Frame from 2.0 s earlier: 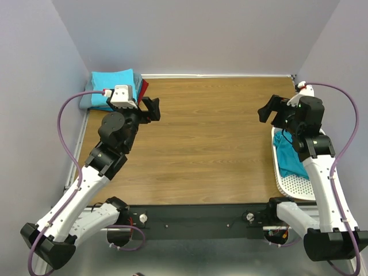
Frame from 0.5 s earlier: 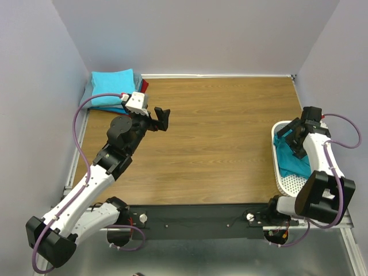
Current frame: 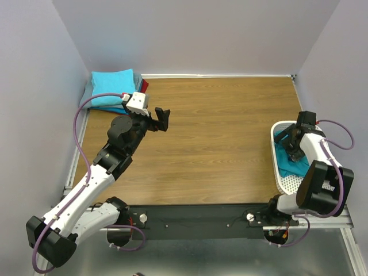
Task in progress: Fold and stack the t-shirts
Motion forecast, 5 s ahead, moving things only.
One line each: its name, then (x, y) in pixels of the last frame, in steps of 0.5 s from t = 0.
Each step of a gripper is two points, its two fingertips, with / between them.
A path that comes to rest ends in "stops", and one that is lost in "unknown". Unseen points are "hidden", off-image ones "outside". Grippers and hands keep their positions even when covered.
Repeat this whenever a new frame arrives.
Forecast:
teal t-shirt: (294, 155) (294, 154) (304, 140) (305, 119) (299, 102) (269, 104) (240, 106) (207, 118) (192, 124) stops
robot's left gripper: (149, 105)/(169, 110) (149, 105)/(169, 110) (149, 105)/(169, 110) (149, 105)/(169, 110) (149, 105)/(170, 111) (149, 105)/(169, 111) (149, 105)/(170, 111) (151, 108)/(171, 114) (152, 107)/(171, 113) (153, 111)/(172, 118) (153, 111)/(172, 118)
robot's right gripper: (277, 144)/(288, 158) (289, 145)/(289, 145) (322, 108)/(322, 108) (333, 69)/(333, 69) (330, 31)/(330, 31) (307, 32)/(307, 32) (221, 45)/(221, 45) (223, 62)/(242, 65) (223, 113)/(241, 117) (210, 111)/(225, 112) (203, 118)/(211, 118)

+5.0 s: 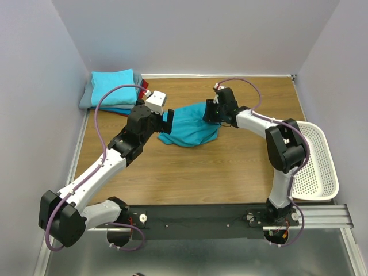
teal t-shirt: (192, 124) (193, 123) (206, 128) (209, 130) (209, 130) (209, 126) (203, 115) (182, 129) (172, 136) stops
robot's left gripper: (153, 111)/(172, 118) (149, 112)/(168, 117) (159, 117)/(177, 120) (169, 128)/(183, 130) (172, 135)/(185, 137) (180, 138)/(180, 138) (161, 67)/(161, 67) (146, 118)/(156, 118) (141, 128)/(160, 125) (139, 142)/(156, 136) (144, 145)/(158, 140)
robot's right gripper: (203, 119)/(211, 118) (218, 104)/(218, 104) (244, 130)/(244, 130) (245, 136)/(245, 136) (245, 136)/(245, 136) (244, 136)/(244, 136) (246, 84)/(246, 84) (242, 115)/(260, 117) (240, 131)/(258, 134) (234, 148)/(247, 150) (232, 152)/(237, 152)

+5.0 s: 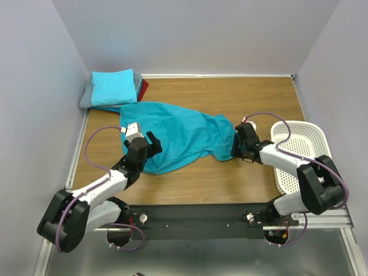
robot's left gripper: (144, 145)/(159, 141) (160, 145)/(160, 145) (149, 125)/(149, 125) (147, 138)/(157, 136) (151, 142)/(161, 140) (151, 144)/(159, 141) (155, 143)/(155, 143) (154, 141)/(154, 141) (152, 146)/(155, 145) (146, 153)/(155, 150) (156, 148)/(156, 148)
robot's right gripper: (232, 152)/(237, 153) (236, 142)/(237, 142) (243, 135)/(246, 136) (237, 151)/(244, 152) (230, 154)/(237, 155) (231, 153)/(232, 153) (238, 144)/(238, 144) (246, 142)/(252, 143) (236, 150)/(245, 152) (229, 156)/(240, 158) (232, 156)/(232, 156)

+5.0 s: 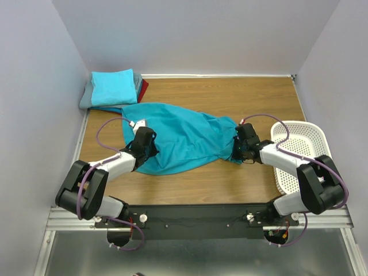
robot's left gripper: (156, 148)/(156, 148) (155, 129)/(155, 129) (170, 133)/(178, 134) (154, 140)/(164, 140) (157, 141)/(163, 141) (159, 142)/(161, 142) (159, 143)/(159, 143) (156, 135)/(156, 135) (150, 136)/(150, 136) (155, 147)/(155, 147) (152, 148)/(159, 147)
robot's right gripper: (232, 156)/(232, 156) (235, 152)/(235, 152) (238, 153)/(238, 153) stops

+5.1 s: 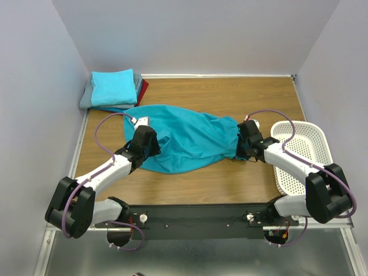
teal t-shirt: (178, 138) (178, 138) (178, 138) (177, 136) (177, 136) (177, 135) (177, 135) (177, 135) (177, 134) (181, 123) (195, 93)
robot's left gripper: (151, 148)/(159, 146) (156, 148)/(158, 148) (149, 140)/(149, 140) (130, 129)/(130, 129) (131, 130)/(131, 130) (132, 129)/(132, 129) (132, 129)/(132, 129) (132, 129)/(132, 129) (133, 129)/(133, 129) (128, 100)/(128, 100) (107, 66)/(107, 66)
robot's right gripper: (239, 153)/(239, 153) (239, 153)/(239, 153) (239, 152)/(239, 152) (236, 147)/(242, 148) (233, 160)/(240, 161) (230, 163)/(237, 164) (227, 164)/(234, 165) (226, 165)/(229, 165) (230, 160)/(230, 160) (247, 108)/(247, 108) (286, 59)/(286, 59)

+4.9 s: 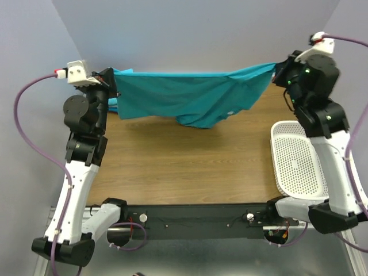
teal t-shirt: (194, 95) (200, 99) (206, 107) (216, 95) (220, 100) (217, 139) (211, 152) (211, 152) (211, 152) (211, 149) (212, 143)
robot's left gripper: (110, 68)/(110, 68) (102, 55)/(102, 55) (138, 75)/(138, 75) (123, 78)/(123, 78) (89, 76)/(89, 76) (141, 84)/(141, 84) (147, 87)/(161, 85) (157, 118)/(170, 117) (162, 128)/(174, 129) (164, 130)/(176, 130) (165, 124)/(176, 124)
robot's right gripper: (278, 64)/(278, 64) (305, 40)/(305, 40) (275, 56)/(275, 56) (297, 52)/(297, 52) (335, 20)/(335, 20) (274, 46)/(274, 46) (245, 74)/(264, 76) (236, 108)/(253, 111) (230, 129)/(247, 134) (228, 132)/(244, 136) (224, 121)/(239, 126)

